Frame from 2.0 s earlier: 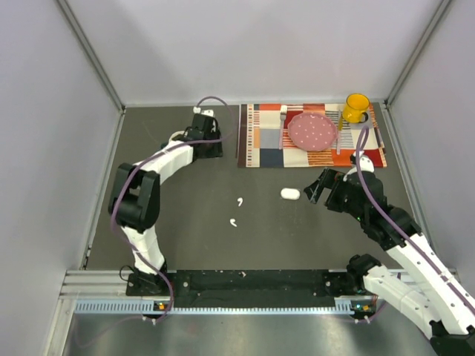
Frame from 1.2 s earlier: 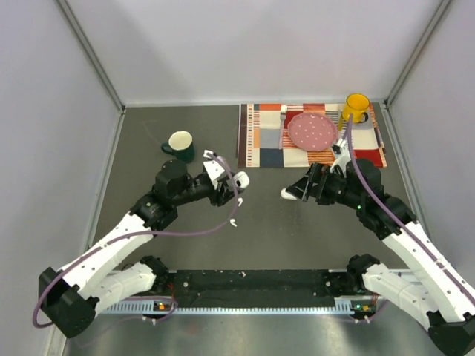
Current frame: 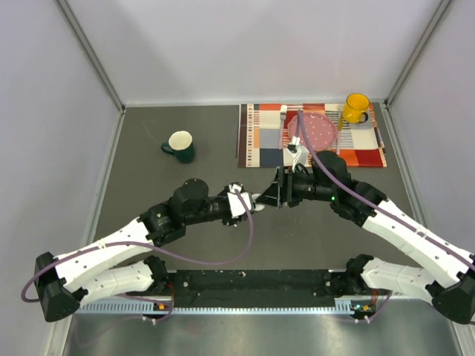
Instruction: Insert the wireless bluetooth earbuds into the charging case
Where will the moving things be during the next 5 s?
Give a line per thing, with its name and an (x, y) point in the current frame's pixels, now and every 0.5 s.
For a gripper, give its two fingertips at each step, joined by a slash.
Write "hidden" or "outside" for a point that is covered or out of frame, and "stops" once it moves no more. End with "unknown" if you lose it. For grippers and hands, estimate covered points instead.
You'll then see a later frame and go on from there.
white charging case: (257, 202) (257, 203) (258, 203) (260, 203) (261, 198) (262, 193) (262, 189) (259, 192) (261, 190) stops
robot's left gripper: (252, 196)/(256, 211) (254, 197)/(257, 212) (254, 197)/(257, 212) (256, 196)/(259, 211) (255, 190)/(262, 208) (236, 176)/(251, 199) (235, 176)/(241, 196) (241, 171)/(247, 195) (254, 177)/(255, 189) (262, 190)/(262, 195) (265, 189)/(265, 196)
robot's right gripper: (257, 200)/(266, 198) (257, 201)/(264, 199) (257, 201)/(260, 200) (254, 201)/(259, 200) (258, 196)/(261, 195) (263, 187)/(266, 185) (260, 186)/(262, 184) (258, 190)/(260, 188) (260, 189)/(261, 186) stops

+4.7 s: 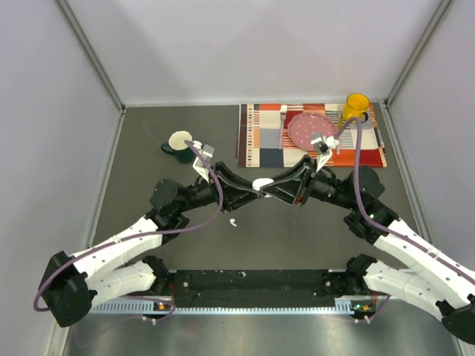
white charging case: (263, 187) (262, 188) (261, 189) (254, 187) (251, 187) (252, 189) (252, 188) (252, 187) stops
robot's left gripper: (263, 189)/(263, 194) (265, 191)/(265, 195) (264, 191)/(265, 197) (254, 188)/(256, 195) (251, 186)/(253, 193) (251, 187)/(254, 194) (252, 186)/(254, 193) (252, 186)/(255, 193) (250, 179)/(256, 193) (248, 178)/(254, 191) (254, 179)/(258, 190)
robot's right gripper: (261, 186)/(262, 183) (260, 186)/(261, 183) (260, 188)/(264, 178) (266, 175)/(272, 174) (259, 177)/(265, 186) (255, 181)/(259, 189) (253, 180)/(256, 189) (253, 182)/(255, 188) stops

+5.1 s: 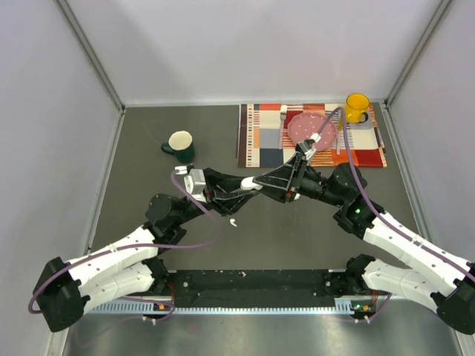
white charging case: (252, 184) (252, 185) (252, 184) (252, 184) (252, 183) (249, 189) (249, 194) (251, 194) (252, 197) (246, 195) (229, 200)
robot's left gripper: (254, 179)/(258, 190) (255, 180)/(259, 190) (256, 180)/(260, 191) (257, 181)/(260, 190) (258, 180)/(261, 188) (255, 186)/(258, 193) (256, 191)/(258, 199) (258, 191)/(259, 200) (259, 199)/(260, 207) (252, 196)/(253, 205) (236, 200)/(238, 208)
robot's right gripper: (254, 179)/(254, 185) (254, 180)/(254, 186) (254, 180)/(254, 185) (254, 180)/(254, 185) (254, 179)/(254, 185) (266, 177)/(273, 177) (257, 195)/(272, 182) (257, 194)/(274, 183) (257, 187)/(275, 177) (264, 181)/(279, 171) (280, 169)/(300, 174)

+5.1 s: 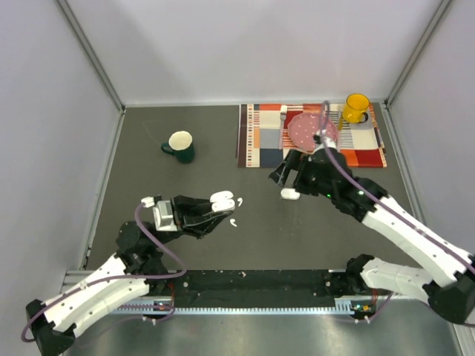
white charging case: (223, 202) (218, 203) (215, 201) (213, 199) (212, 200) (209, 200) (207, 200) (208, 200) (208, 200) (210, 196) (212, 190)
robot's left gripper: (230, 201)/(232, 209) (226, 204)/(229, 211) (217, 200)/(221, 207) (217, 199)/(221, 206) (215, 199)/(219, 206) (212, 199)/(216, 207) (212, 200)/(216, 207) (212, 200)/(216, 207) (212, 200)/(216, 207) (211, 199)/(215, 206) (214, 191)/(218, 197)
robot's right gripper: (271, 175)/(294, 182) (258, 187)/(283, 193) (245, 184)/(269, 191) (238, 194)/(257, 198) (238, 198)/(251, 200) (235, 198)/(246, 200) (236, 199)/(245, 199) (239, 199)/(245, 199) (240, 199)/(244, 199) (248, 192)/(251, 192) (269, 170)/(273, 170)

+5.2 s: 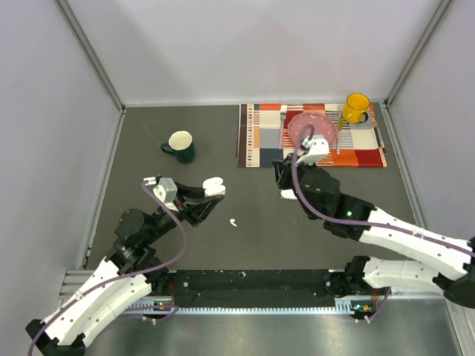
white charging case: (214, 187) (223, 186) (226, 186) (224, 187) (223, 188) stops
white earbud: hidden (242, 176) (233, 183) (230, 184) (228, 185) (226, 186) (225, 187) (223, 188) (221, 189) hidden (223, 190)
robot's left gripper: (219, 189)/(223, 194) (229, 188)/(233, 194) (230, 188)/(234, 195) (229, 188)/(233, 195) stops
robot's right gripper: (275, 160)/(278, 160) (249, 169)/(253, 167) (232, 181)/(235, 178) (229, 181)/(232, 178) (229, 181)/(232, 178) (228, 184)/(231, 182) (224, 184)/(227, 182) (224, 185)/(227, 182) (219, 189)/(226, 183) (214, 193)/(230, 179) (236, 176)/(259, 163)

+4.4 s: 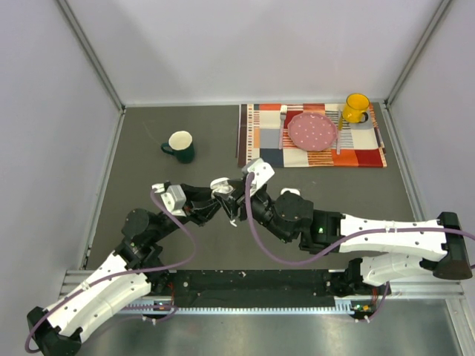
white charging case: (220, 188) (220, 187) (218, 188) (214, 189) (207, 191) (209, 191) (205, 179) (193, 174) (180, 180) (175, 186) (171, 187)
white earbud: hidden (223, 190) (221, 191) (218, 192) (212, 193) (212, 194) (208, 181) (196, 175) (184, 182) (178, 188) (175, 188)
robot's left gripper: (226, 188)/(230, 195) (226, 188)/(230, 195) (223, 188)/(226, 195) (222, 190)/(226, 197) (213, 191)/(218, 197) (213, 192)/(217, 198) (218, 183)/(223, 188) (194, 172)/(199, 176) (181, 182)/(187, 185) (177, 188)/(183, 190) (174, 189)/(181, 191)
robot's right gripper: (215, 192)/(228, 181) (233, 178)/(257, 164) (240, 174)/(265, 167) (270, 173)/(294, 176) (277, 200)/(302, 201) (266, 209)/(292, 206) (253, 218)/(277, 212) (235, 215)/(257, 210) (230, 216)/(246, 215) (225, 220)/(235, 218) (228, 220)/(237, 218)

